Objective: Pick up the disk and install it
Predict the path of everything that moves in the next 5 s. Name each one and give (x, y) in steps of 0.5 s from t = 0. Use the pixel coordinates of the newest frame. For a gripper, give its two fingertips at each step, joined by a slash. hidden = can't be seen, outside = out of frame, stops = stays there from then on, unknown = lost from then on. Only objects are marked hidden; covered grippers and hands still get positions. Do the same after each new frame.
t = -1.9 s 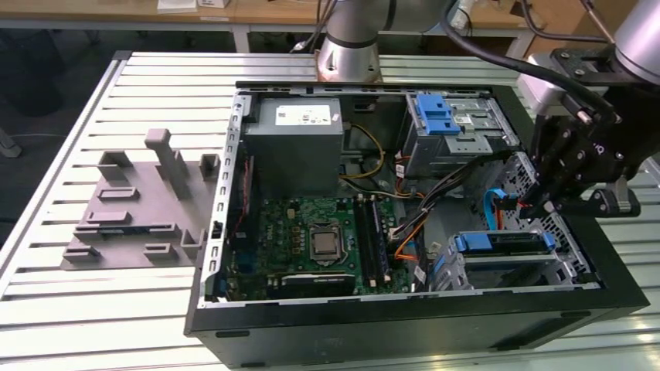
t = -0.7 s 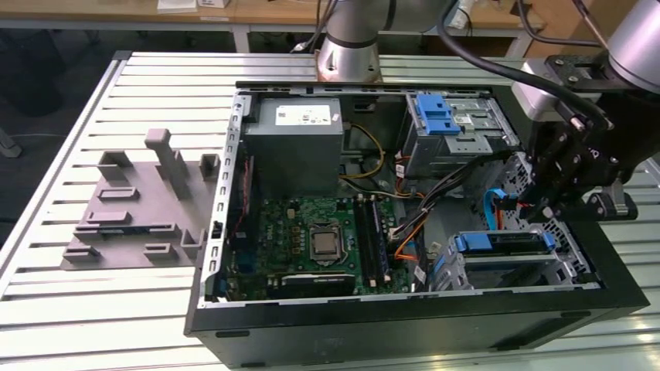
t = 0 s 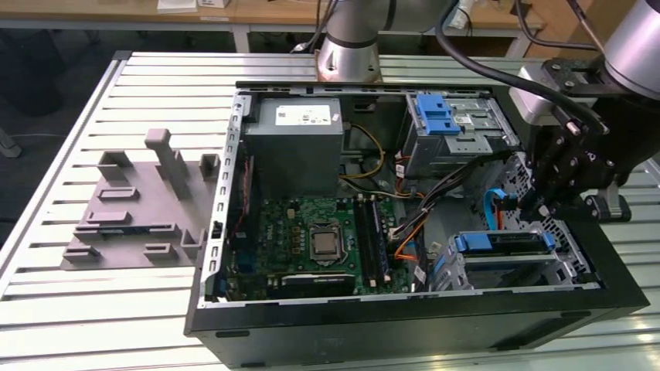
gripper: (527, 202)/(534, 218) (528, 207)/(531, 213) (529, 207)/(532, 213) (529, 209)/(532, 215) (526, 213)/(529, 219) (520, 214)/(523, 220) (520, 215)/(522, 220) stops

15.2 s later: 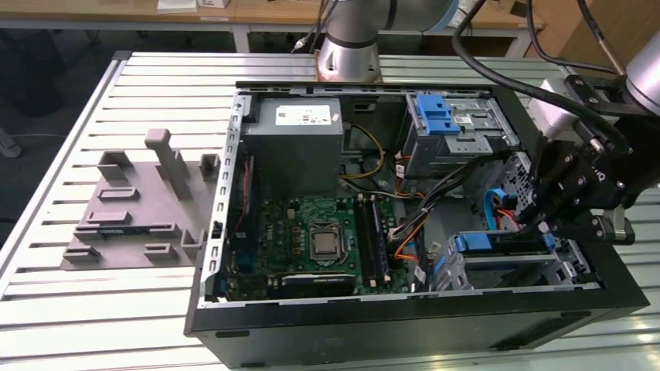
gripper: (526, 220)/(530, 231) (528, 224)/(528, 227) (528, 225)/(528, 225) (528, 224)/(529, 225) (528, 224)/(528, 225) (529, 223)/(529, 223) (534, 218)/(534, 218) (533, 215)/(534, 216) (527, 215)/(528, 215) (529, 211)/(530, 211) (523, 211)/(523, 211)

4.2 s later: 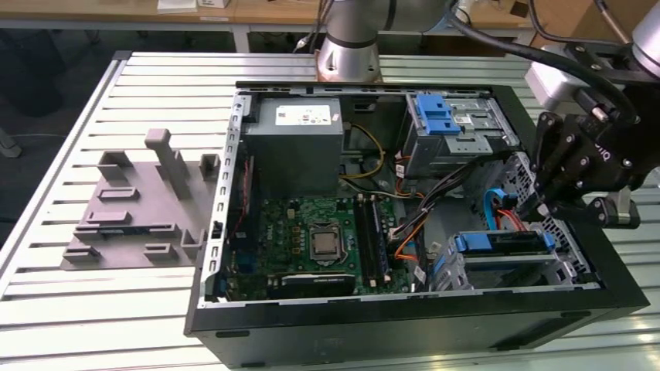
gripper: (528, 213)/(528, 214) (528, 210)/(528, 211) (520, 211)/(520, 211) (518, 208)/(519, 209) (518, 203)/(519, 204) (517, 198)/(517, 199) (515, 194)/(515, 195) (513, 192)/(513, 192) (511, 191)/(513, 194) (508, 187)/(513, 199) (507, 189)/(512, 200)

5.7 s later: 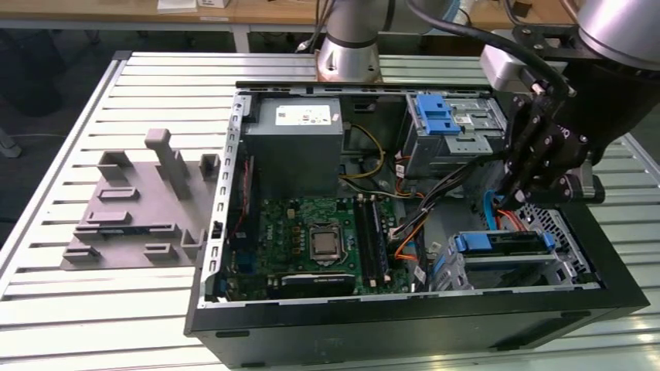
gripper: (505, 192)/(510, 203) (504, 194)/(508, 205) (504, 199)/(505, 203) (500, 195)/(502, 200) (502, 207)/(504, 211) (502, 210)/(504, 215) (503, 215)/(505, 220) (504, 221)/(506, 226) stops

